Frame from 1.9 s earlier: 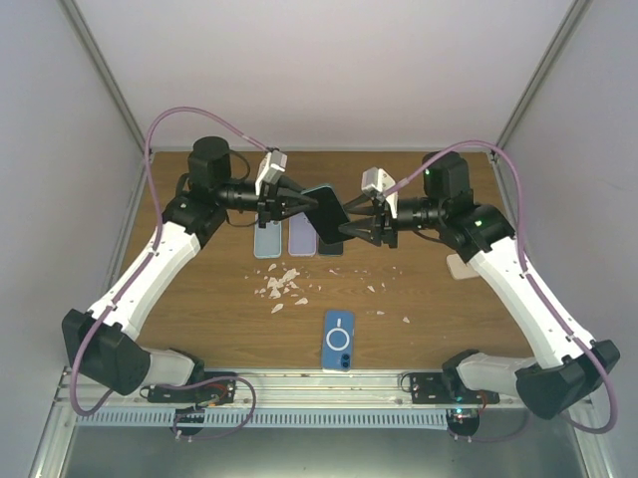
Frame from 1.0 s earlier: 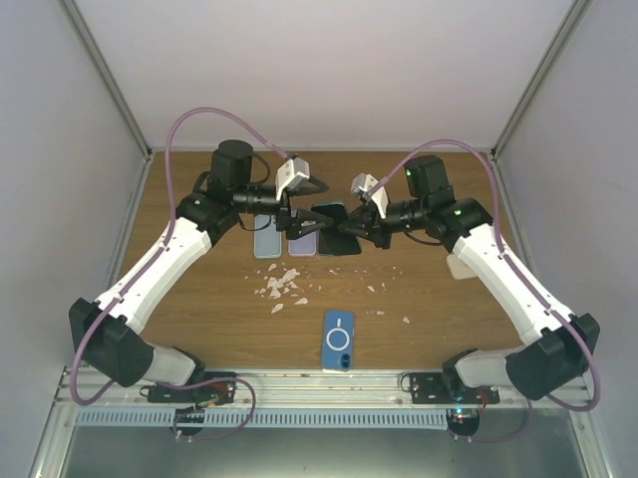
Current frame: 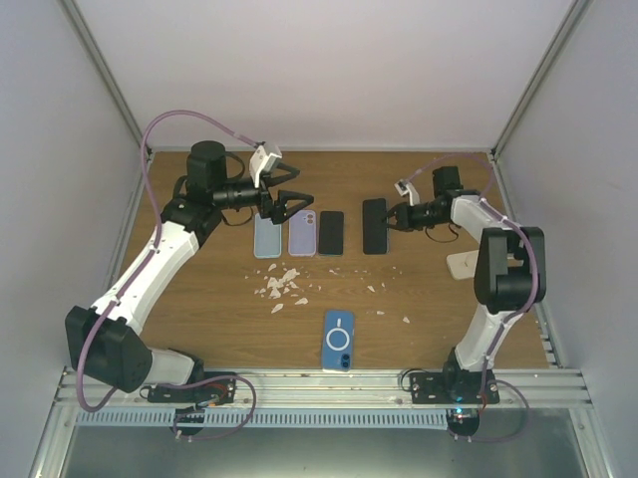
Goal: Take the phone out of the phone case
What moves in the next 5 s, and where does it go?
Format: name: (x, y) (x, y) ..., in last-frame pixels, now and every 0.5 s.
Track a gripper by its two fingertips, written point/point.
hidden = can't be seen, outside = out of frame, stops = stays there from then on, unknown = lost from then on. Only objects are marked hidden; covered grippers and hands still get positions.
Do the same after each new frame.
blue phone in clear case: (338, 340) (338, 340) (338, 340) (338, 340) (338, 340) (338, 340) (338, 340) (338, 340) (338, 340) (320, 335) (301, 311)
robot's left gripper: (297, 172)/(312, 199) (295, 175)/(309, 200) (298, 176)/(311, 200) (299, 177)/(312, 199) (296, 177)/(311, 198) (301, 188)/(317, 210) (353, 250)/(358, 287) (379, 312)/(373, 351) (376, 321)/(367, 359) (353, 317)/(341, 354) (311, 293)/(306, 331)
robot's right gripper: (378, 222)/(379, 222) (373, 223)/(374, 224) (369, 222)/(371, 225) (366, 218)/(376, 228) (367, 218)/(382, 229) (373, 214)/(392, 222) (391, 195)/(413, 197) (398, 193)/(422, 194) stops

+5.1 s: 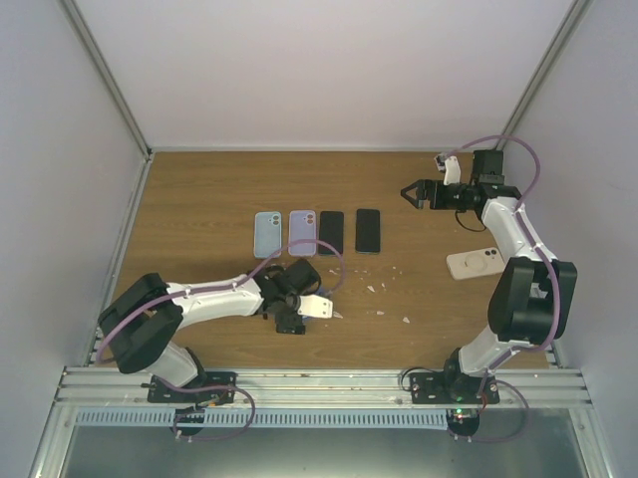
blue phone in clear case: (298, 308) (299, 303) (304, 304) (310, 305) (315, 302) (316, 296) (318, 295) (318, 294) (321, 284) (327, 226) (332, 212)
robot's left gripper: (303, 288)/(300, 325) (286, 285)/(288, 320) (286, 291)/(289, 319) (295, 297)/(299, 322) (298, 297)/(305, 319) (303, 292)/(311, 308) (306, 293)/(315, 305) (309, 293)/(318, 302) (307, 285)/(317, 292) (286, 198)/(296, 222) (283, 182)/(288, 215)
robot's right gripper: (402, 192)/(426, 193) (402, 192)/(425, 193) (402, 196)/(426, 195) (396, 214)/(417, 194) (358, 287)/(359, 249) (347, 308)/(340, 277) (340, 303)/(331, 280) (334, 293)/(329, 284) (331, 282)/(329, 279) (332, 233)/(333, 229) (343, 204)/(343, 201)

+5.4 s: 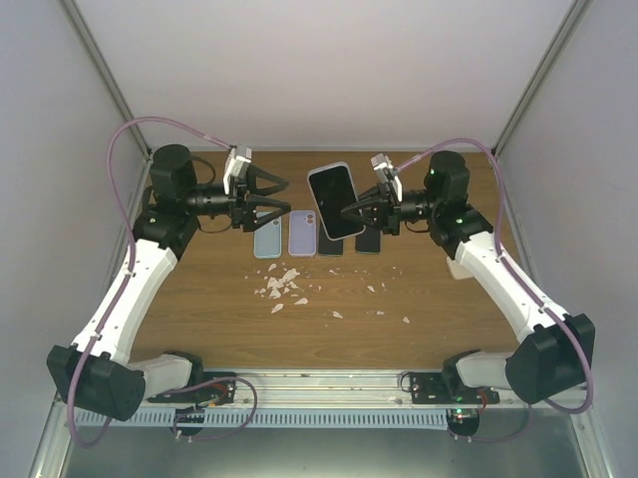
blue phone in clear case: (336, 200) (338, 207) (340, 202) (343, 193) (347, 183) (350, 174) (350, 175) (353, 176) stops
robot's left gripper: (287, 185)/(289, 207) (305, 190)/(304, 201) (311, 191)/(310, 199) (328, 220)/(327, 228) (335, 218)/(335, 224) (337, 216)/(337, 222) (337, 214)/(337, 220) (337, 215)/(337, 218) (337, 214)/(337, 217) (327, 209)/(329, 210) (315, 185)/(316, 202)
robot's right gripper: (342, 212)/(342, 210) (345, 219)/(345, 217) (345, 220)/(345, 218) (352, 191)/(351, 190) (353, 186)/(353, 185) (353, 186)/(353, 185) (353, 186)/(353, 185) (355, 188)/(355, 188) (359, 188)/(358, 187) (361, 198)/(360, 196) (360, 193)/(359, 191)

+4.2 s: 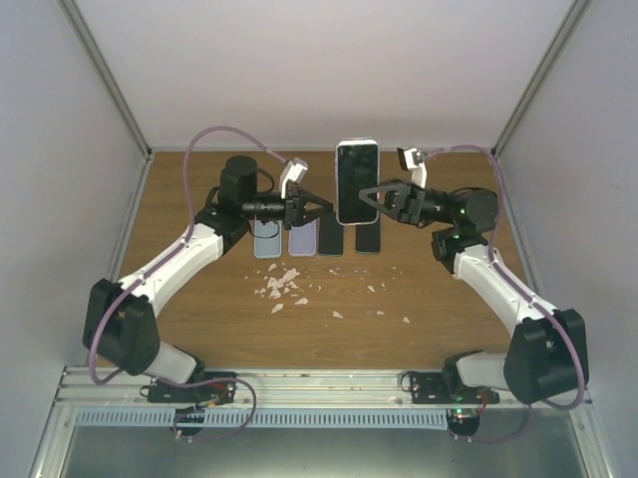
blue phone in clear case: (357, 182) (357, 180) (356, 178) (356, 177) (353, 186) (352, 199) (355, 197) (359, 195) (364, 193) (369, 190) (369, 192)
robot's left gripper: (331, 207)/(332, 209) (324, 203)/(329, 209) (327, 189)/(326, 210) (345, 197)/(346, 206) (340, 198)/(341, 200) (337, 219)/(338, 221) (336, 215)/(336, 222) (325, 210)/(327, 222) (326, 205)/(328, 216) (330, 207)/(331, 219) (334, 208)/(335, 219)
robot's right gripper: (360, 193)/(359, 192) (360, 197)/(359, 196) (359, 190)/(358, 189) (359, 189)/(358, 188) (357, 184)/(356, 180) (355, 196)/(355, 188) (353, 198)/(353, 196) (361, 193)/(361, 192) (370, 189)/(369, 187) stops

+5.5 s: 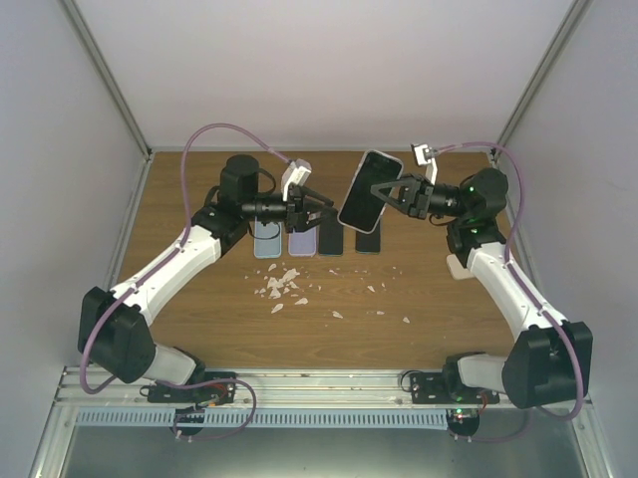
robot's left gripper: (331, 204)/(336, 212) (329, 204)/(333, 213) (340, 210)/(341, 219) (337, 209)/(338, 216) stops

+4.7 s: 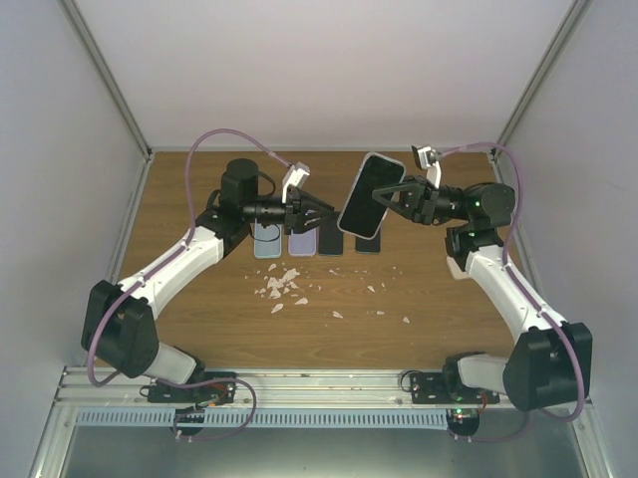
robot's left gripper: (332, 210)/(335, 216) (336, 215)/(335, 226) (336, 217)/(336, 221) (334, 216)/(335, 221) (334, 218)/(334, 225) (335, 216)/(335, 220) (335, 212)/(335, 214) (337, 211)/(337, 213) (332, 213)/(334, 214) (319, 207)/(322, 217) (334, 217)/(333, 232)

